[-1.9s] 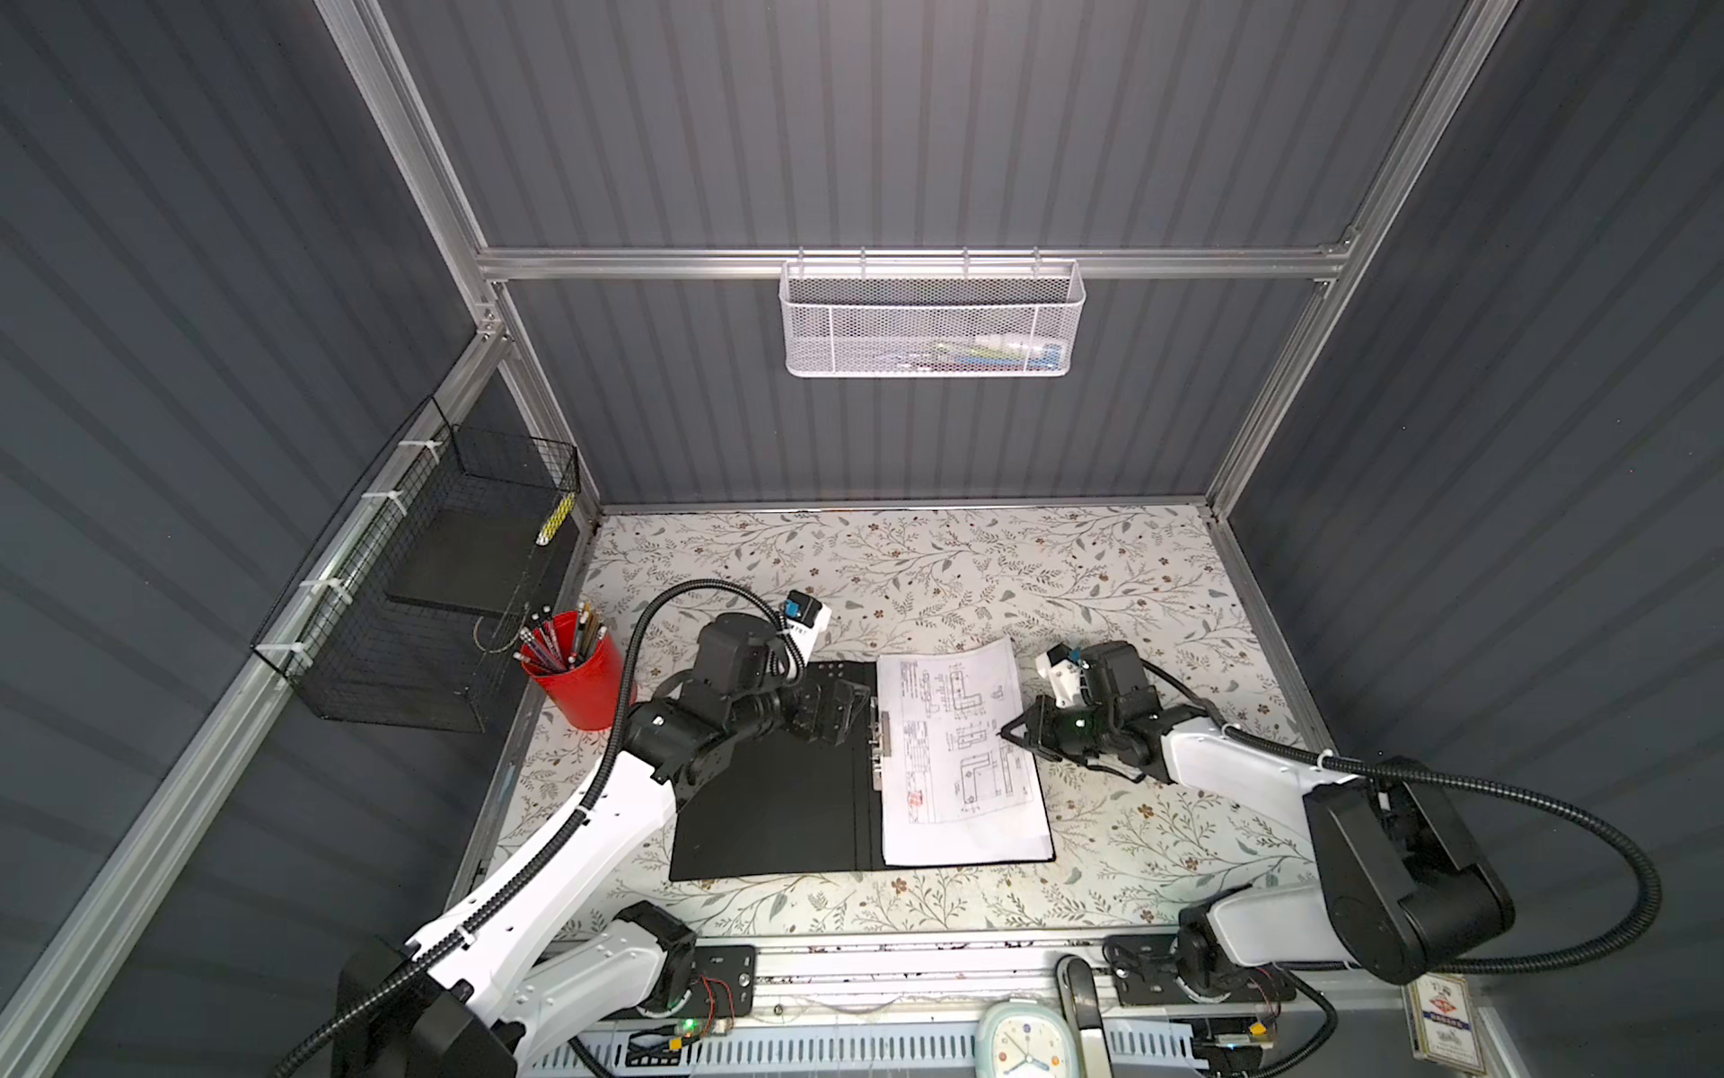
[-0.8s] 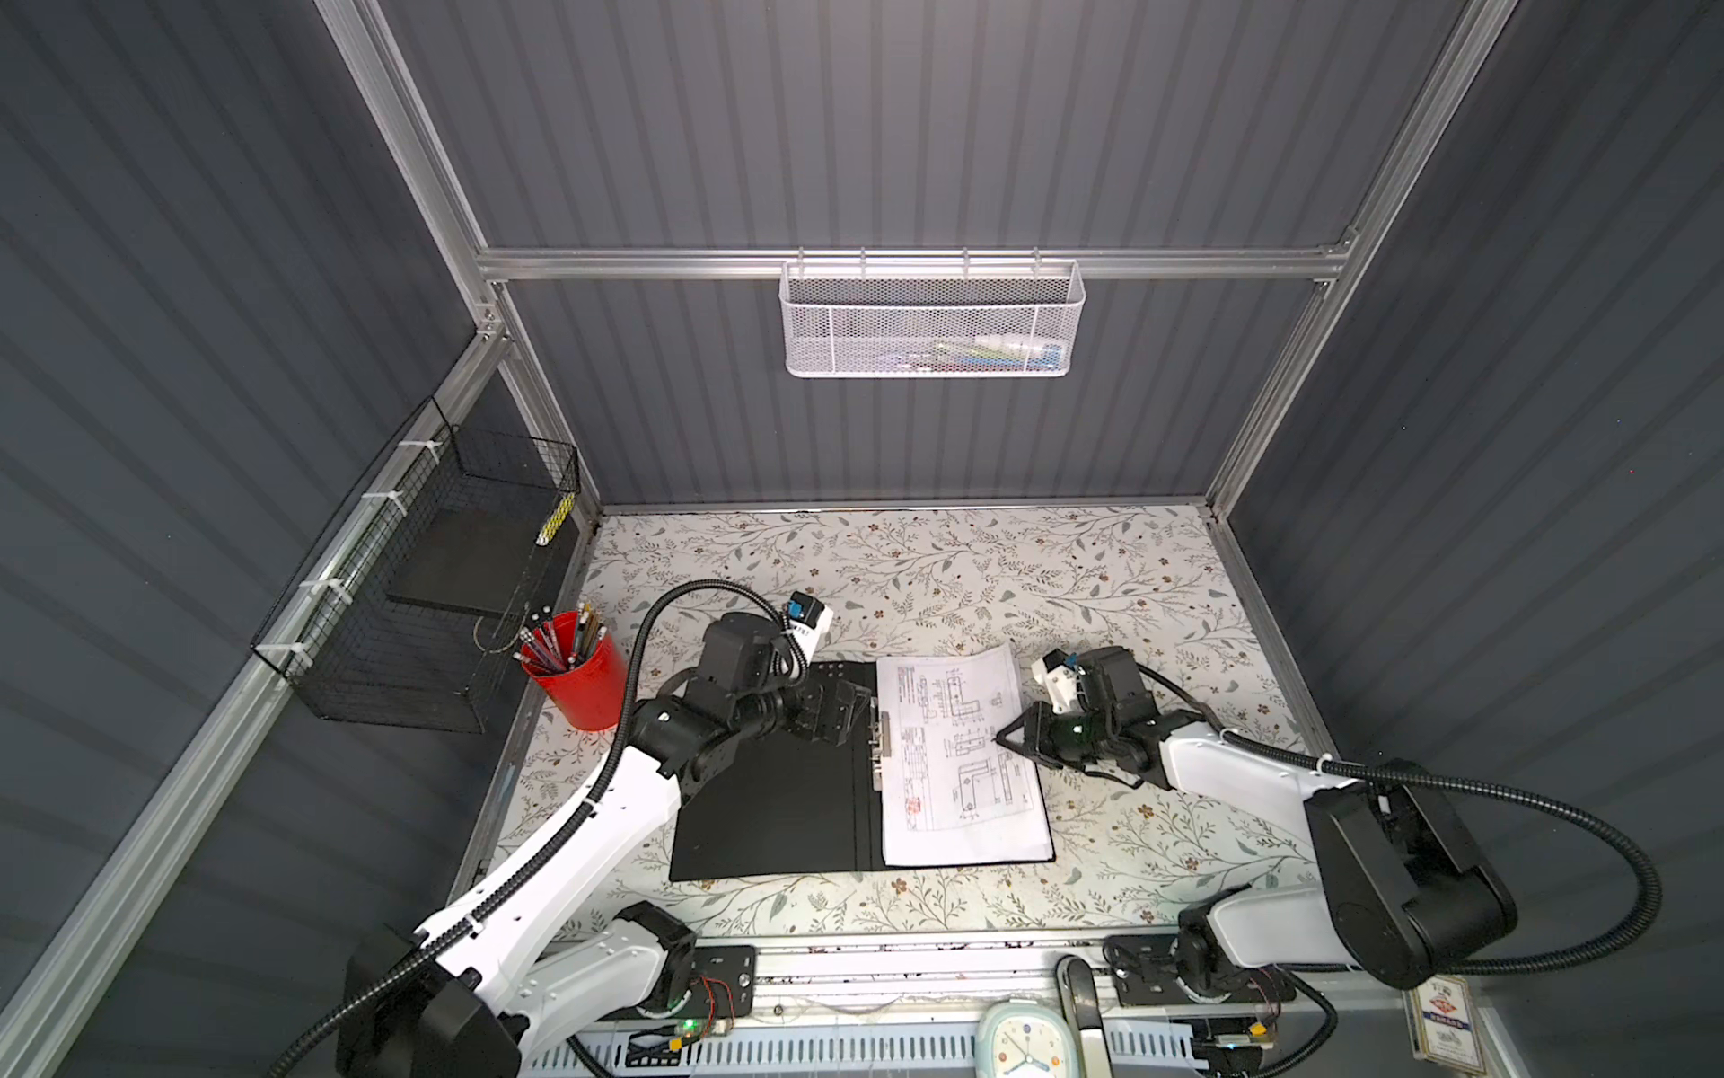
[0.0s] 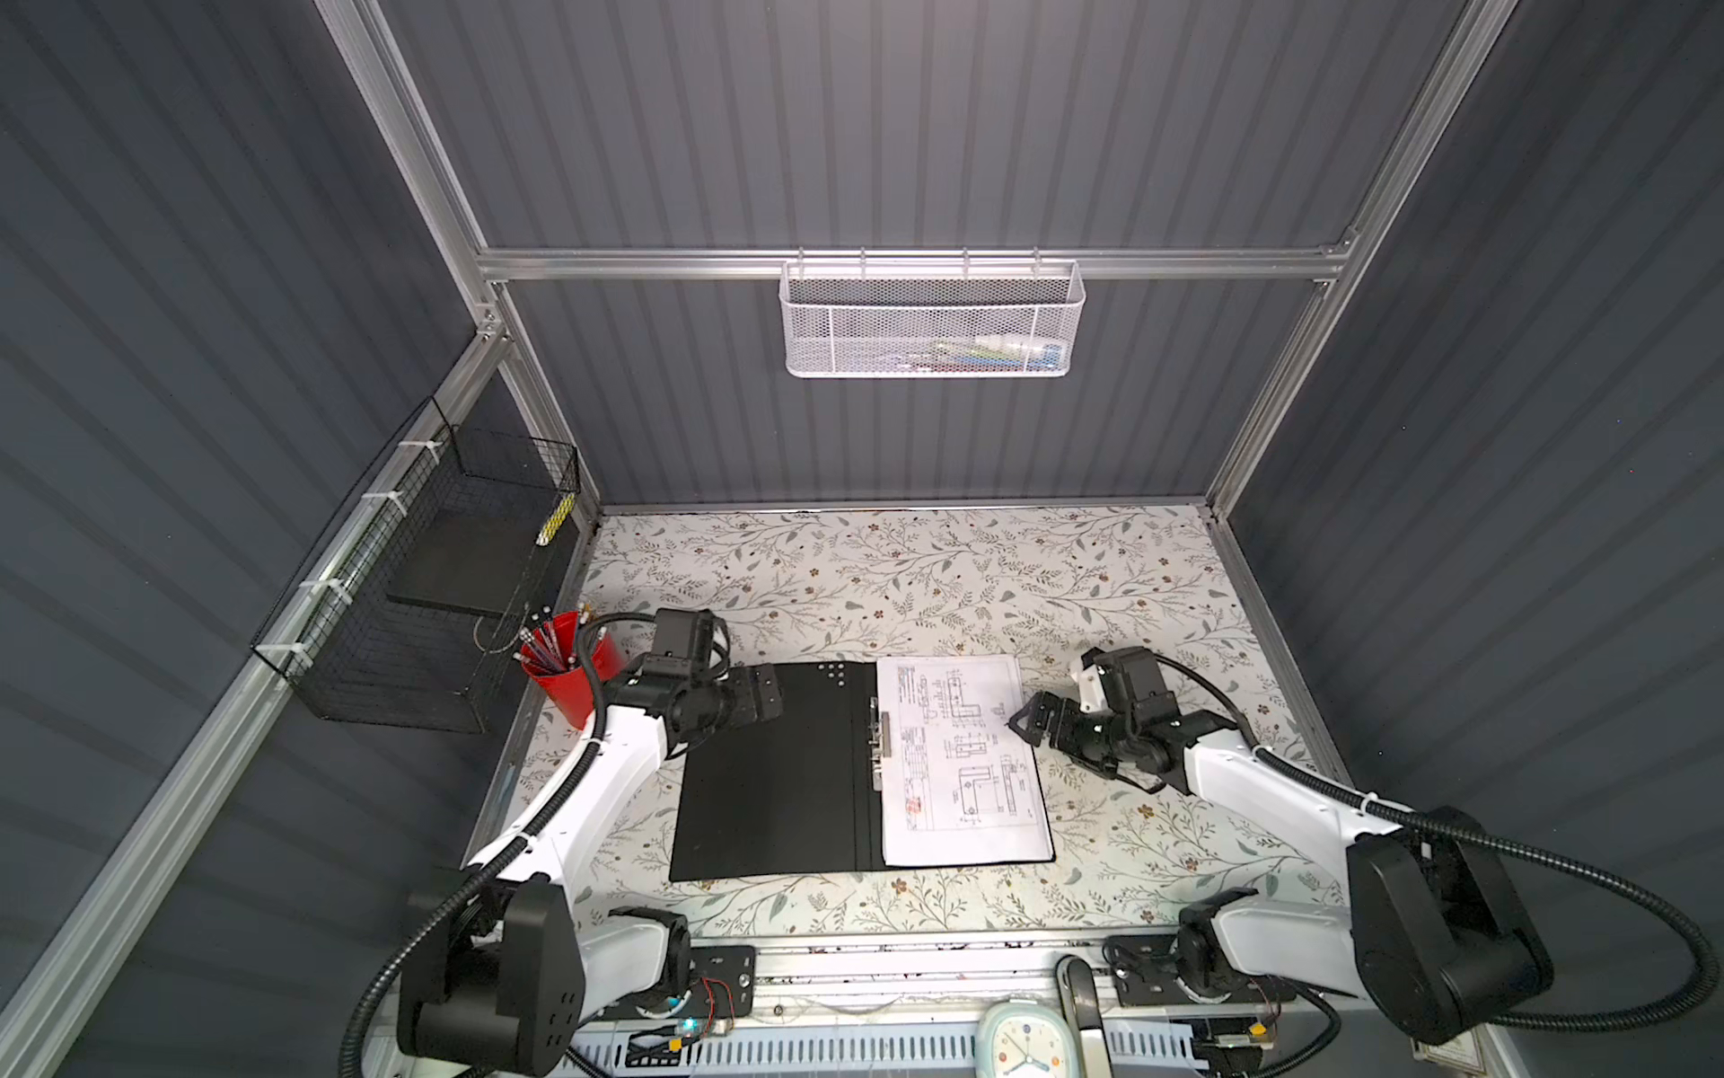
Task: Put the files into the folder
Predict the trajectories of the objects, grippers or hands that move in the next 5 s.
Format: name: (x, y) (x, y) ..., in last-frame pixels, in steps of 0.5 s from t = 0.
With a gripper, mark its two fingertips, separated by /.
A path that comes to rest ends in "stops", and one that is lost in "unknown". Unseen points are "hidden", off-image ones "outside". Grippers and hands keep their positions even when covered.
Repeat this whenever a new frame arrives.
orange folder with black interior: (862, 765) (862, 765) (865, 764) (889, 755) (925, 738) stops
white printed paper sheets: (959, 760) (959, 760) (962, 759) (985, 751) (1019, 728) stops
robot's left gripper: (719, 713)/(782, 694) (678, 765)/(734, 726) (683, 762)/(737, 723) (716, 751)/(769, 716) (755, 738)/(807, 706) (753, 688)/(813, 665) (822, 698)/(878, 685) (804, 723)/(862, 711) (802, 728)/(860, 715) (798, 725)/(855, 710) (791, 717)/(849, 701)
robot's right gripper: (1012, 723)/(1063, 747) (1008, 719)/(1054, 748) (1004, 705)/(1046, 735) (1014, 672)/(1051, 706) (1044, 644)/(1079, 680) (993, 616)/(1032, 643) (904, 649)/(942, 667) (900, 656)/(938, 674) (892, 657)/(926, 675) (890, 668)/(919, 685) (902, 684)/(940, 698)

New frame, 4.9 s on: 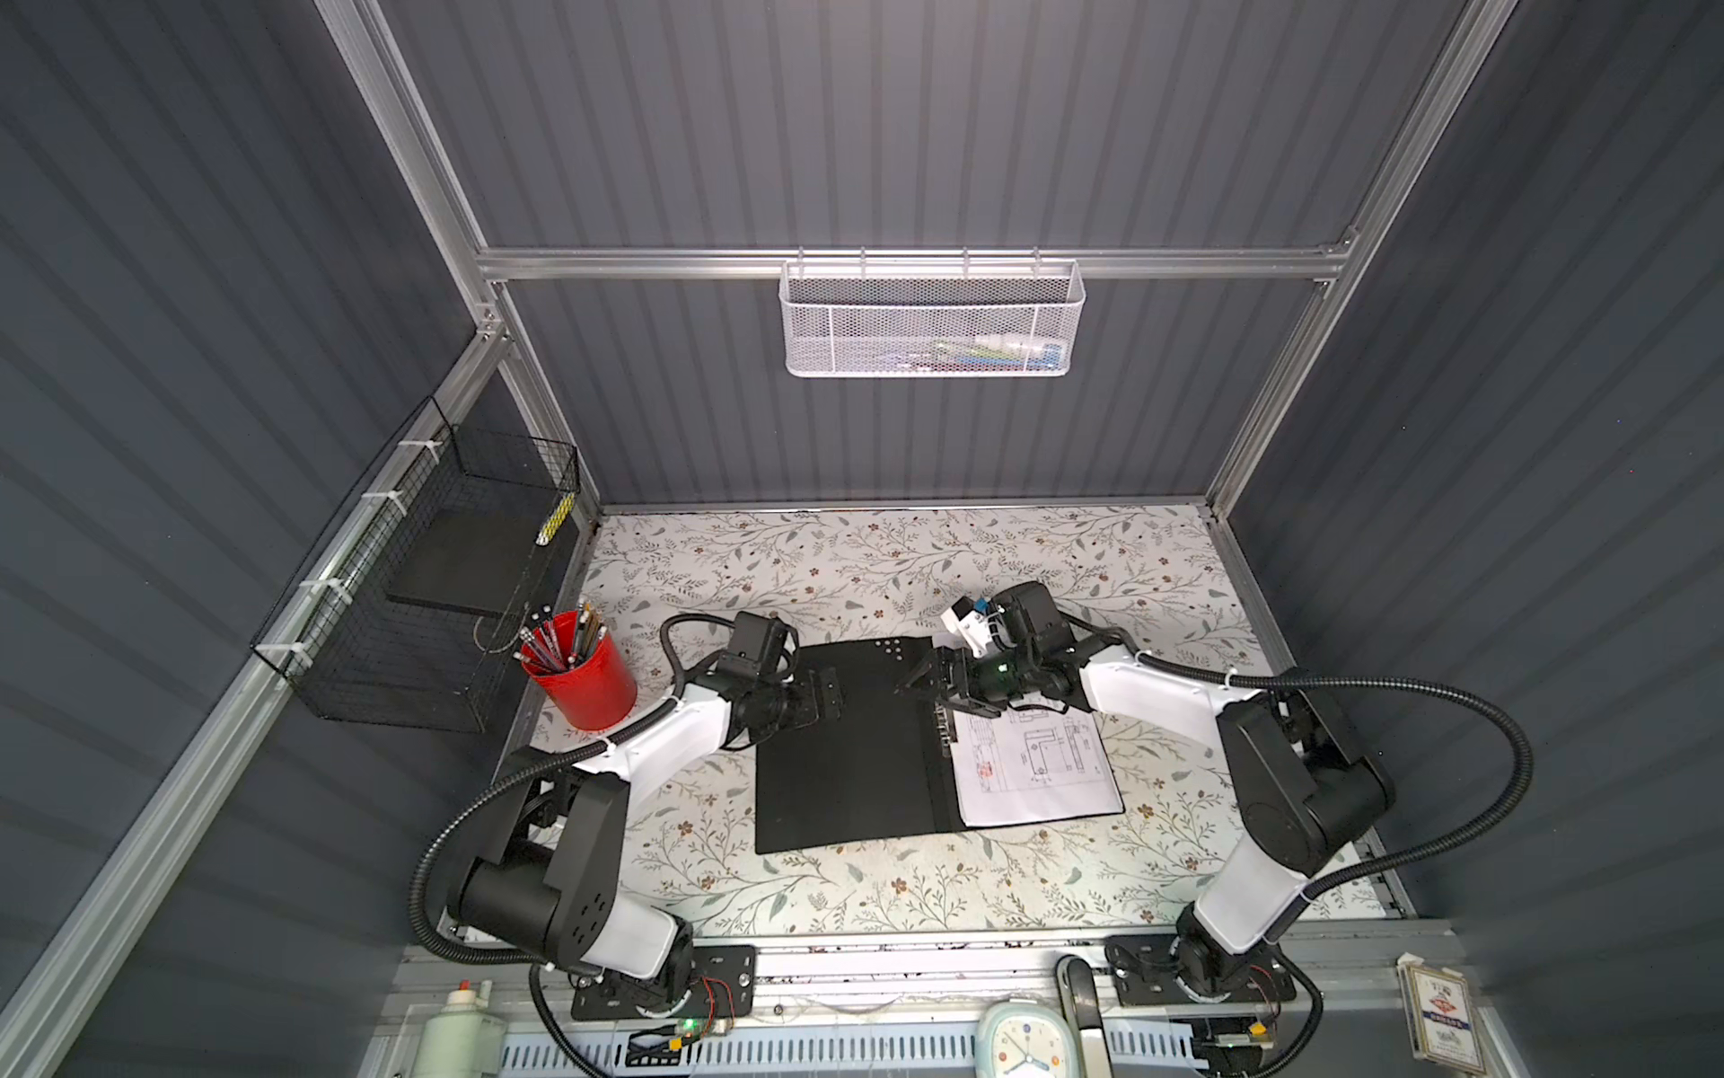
robot's right gripper: (901, 689)/(938, 702) (905, 676)/(950, 690) (934, 659)/(978, 686) (966, 693)/(981, 708) (947, 697)/(955, 709) stops

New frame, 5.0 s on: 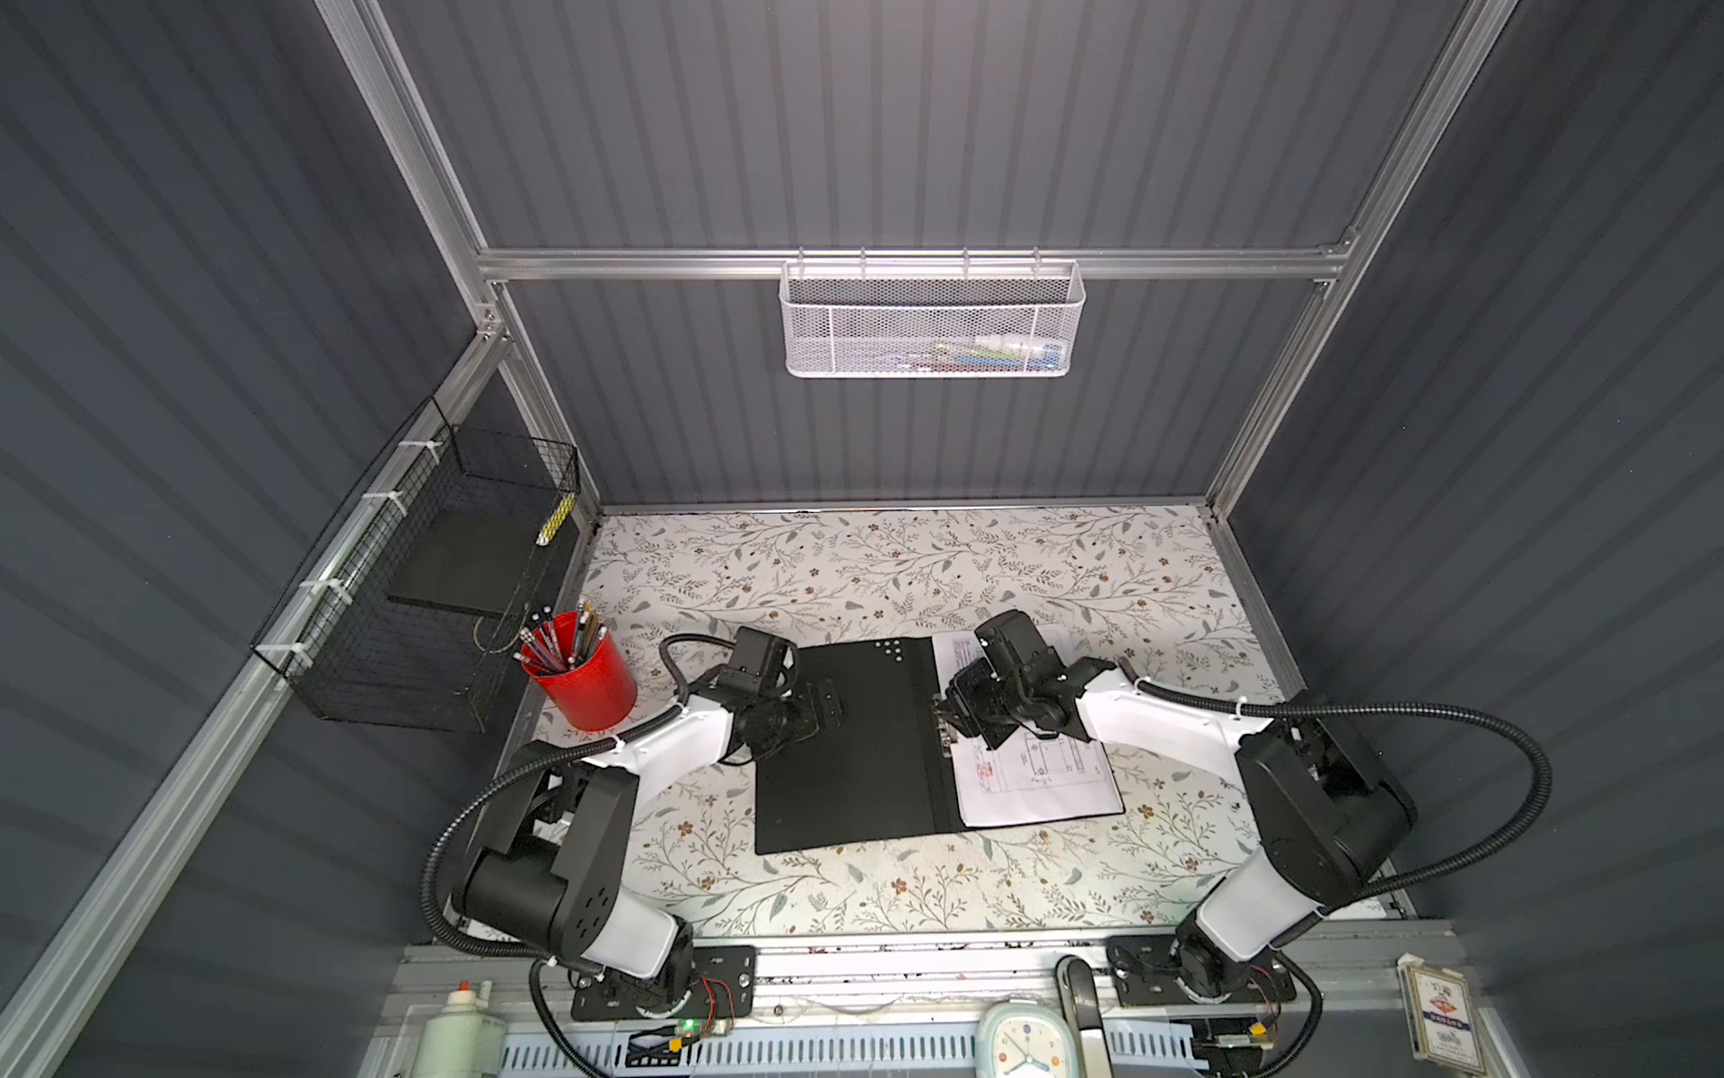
robot's left gripper: (791, 736)/(846, 713) (791, 736)/(846, 713) (783, 728)/(839, 701) (778, 727)/(833, 698) (770, 730)/(826, 701) (762, 730)/(817, 699) (760, 729)/(815, 698) (759, 729)/(814, 698) (757, 728)/(812, 697) (760, 737)/(808, 717) (831, 745)/(832, 745)
robot's right gripper: (938, 705)/(943, 714) (940, 708)/(944, 714) (952, 723)/(952, 724) (956, 735)/(956, 736) (950, 749)/(951, 750) (953, 749)/(954, 750) (950, 740)/(951, 742) (954, 738)/(955, 739) (967, 737)/(968, 739) stops

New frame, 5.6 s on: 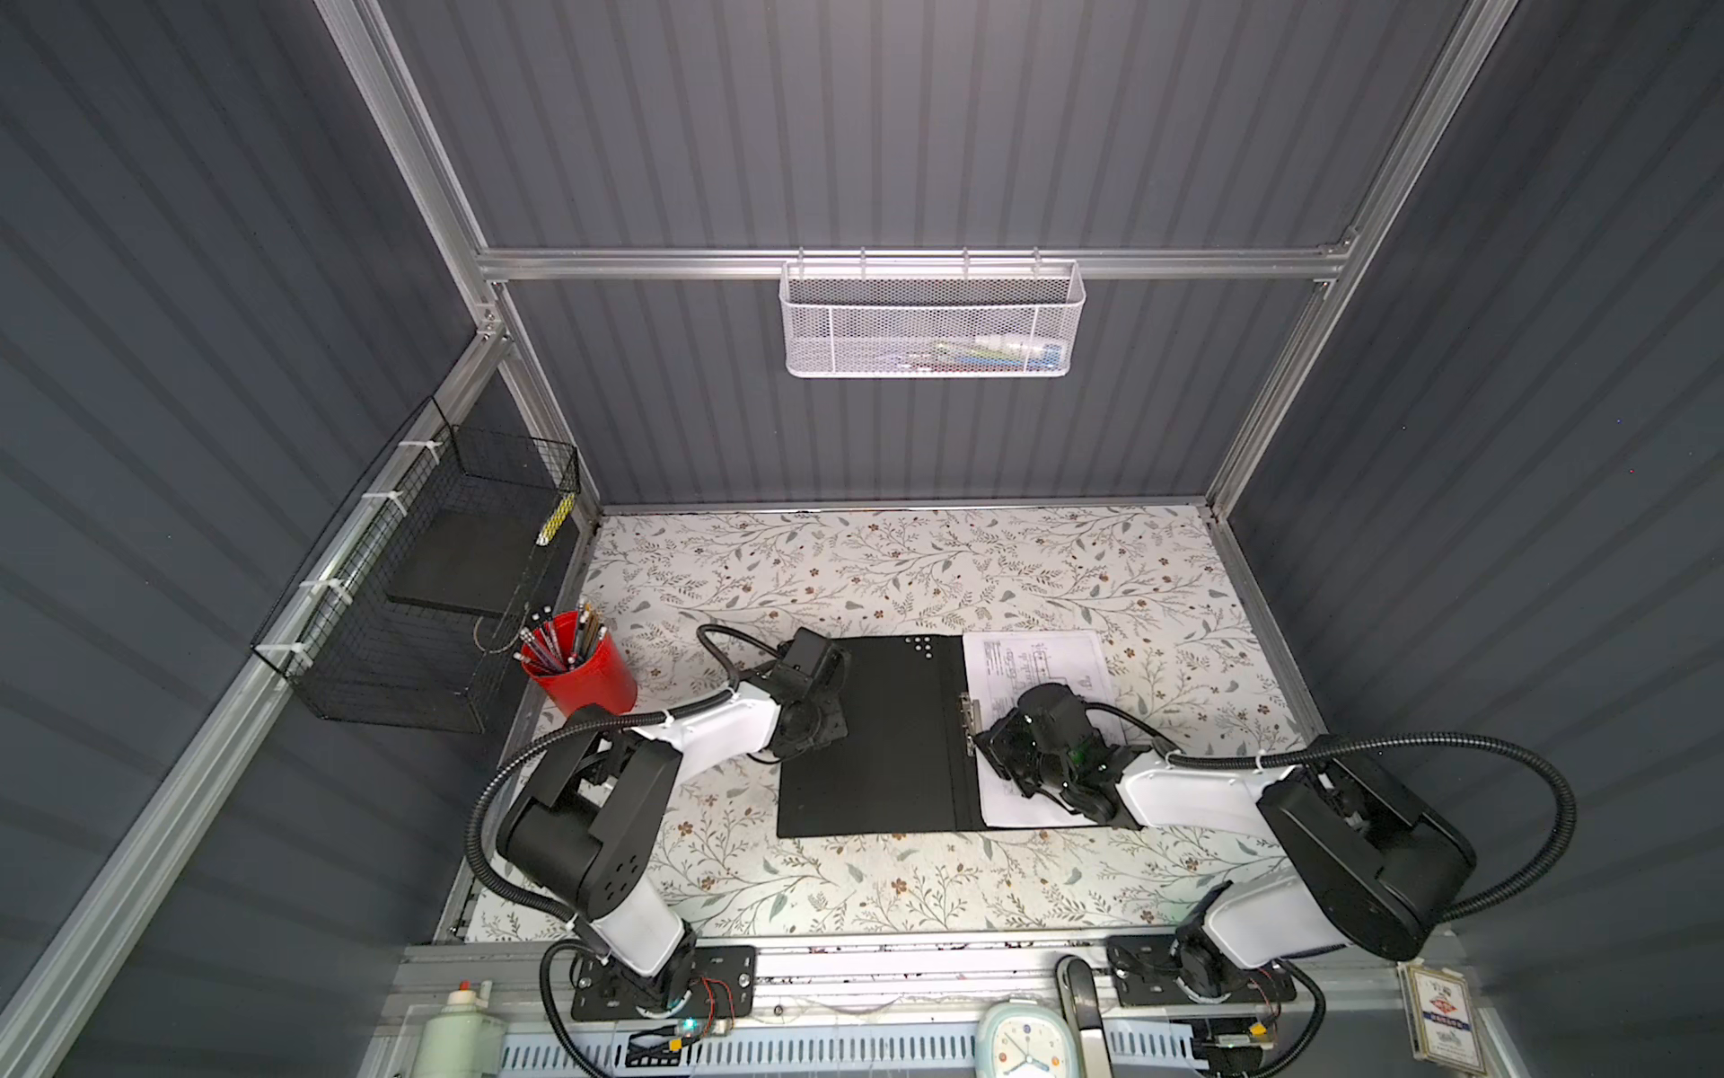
orange folder with black interior: (951, 733) (951, 725) (951, 717) (959, 722) stops
white printed paper sheets: (1045, 730) (1043, 714) (1040, 701) (1053, 717) (1055, 708) (1050, 689) (1048, 674) (1051, 699) stops
robot's left gripper: (820, 735)/(821, 734) (819, 734)/(820, 734) (818, 731)/(819, 731) (824, 725)/(826, 725) (827, 722)/(828, 722) (828, 720)/(829, 719) (827, 716)/(828, 716) (828, 713)/(829, 712) (796, 716)/(843, 704) (764, 720)/(822, 701) (789, 723)/(842, 704)
robot's right gripper: (980, 741)/(981, 742) (978, 738)/(979, 739) (977, 729)/(978, 730) (988, 732)/(990, 734) (992, 732)/(993, 734) (990, 719)/(991, 721) (982, 706)/(983, 708) (981, 722)/(986, 727) (989, 702)/(1030, 731) (1093, 680)/(1146, 719) (1091, 674)/(1133, 717)

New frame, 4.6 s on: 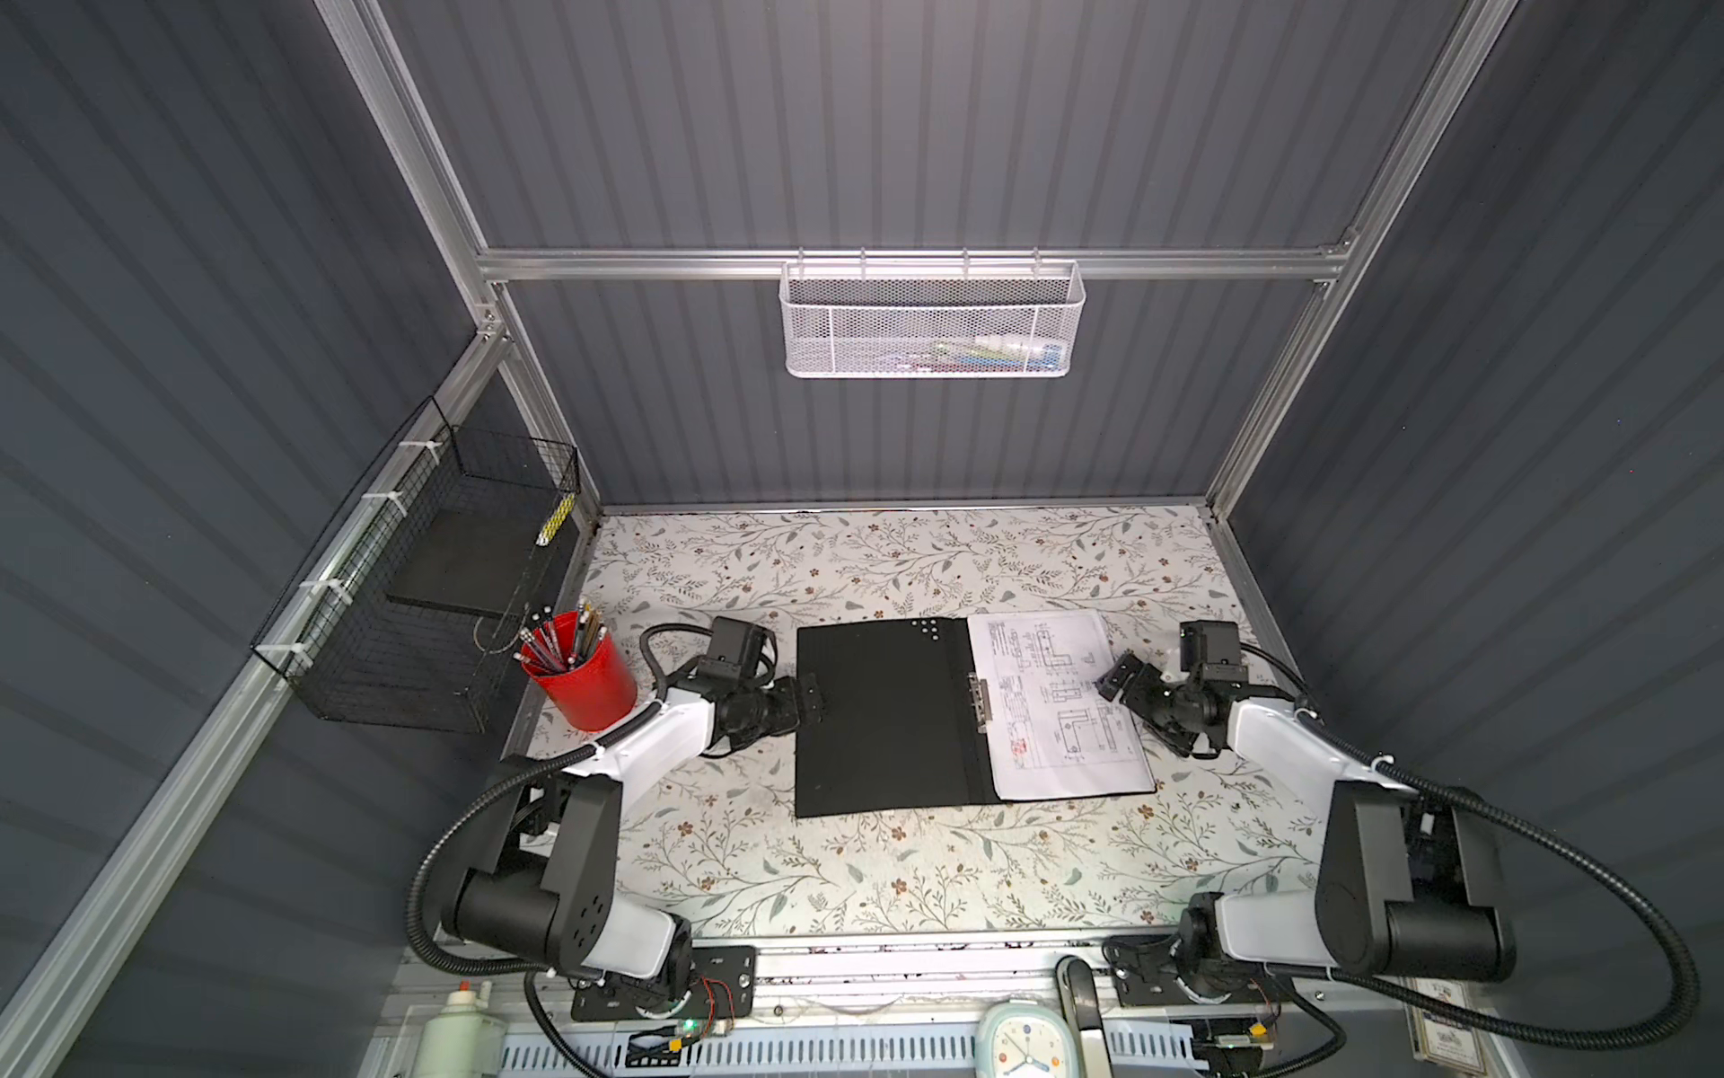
orange folder with black interior: (964, 711) (964, 711) (959, 697) (952, 681) (950, 673) (959, 693) stops
white printed paper sheets: (1056, 706) (1056, 706) (1046, 700) (1024, 695) (970, 695) hidden hidden hidden hidden hidden hidden
robot's left gripper: (770, 725)/(827, 706) (796, 719)/(847, 700) (802, 714)/(849, 691) (812, 634)/(859, 617) (929, 668)/(982, 672) (1004, 712)/(1060, 720) (794, 654)/(859, 652) (668, 684)/(739, 668) (646, 690)/(713, 675) (660, 668)/(725, 658) (653, 661)/(717, 651)
robot's right gripper: (1098, 683)/(1149, 723) (1091, 673)/(1132, 716) (1091, 666)/(1128, 711) (1065, 668)/(1100, 710) (1015, 672)/(1047, 717) (1097, 649)/(1128, 700) (1051, 653)/(1092, 690) (1139, 632)/(1200, 664) (1155, 654)/(1222, 679) (1154, 635)/(1221, 657) (1130, 638)/(1195, 650)

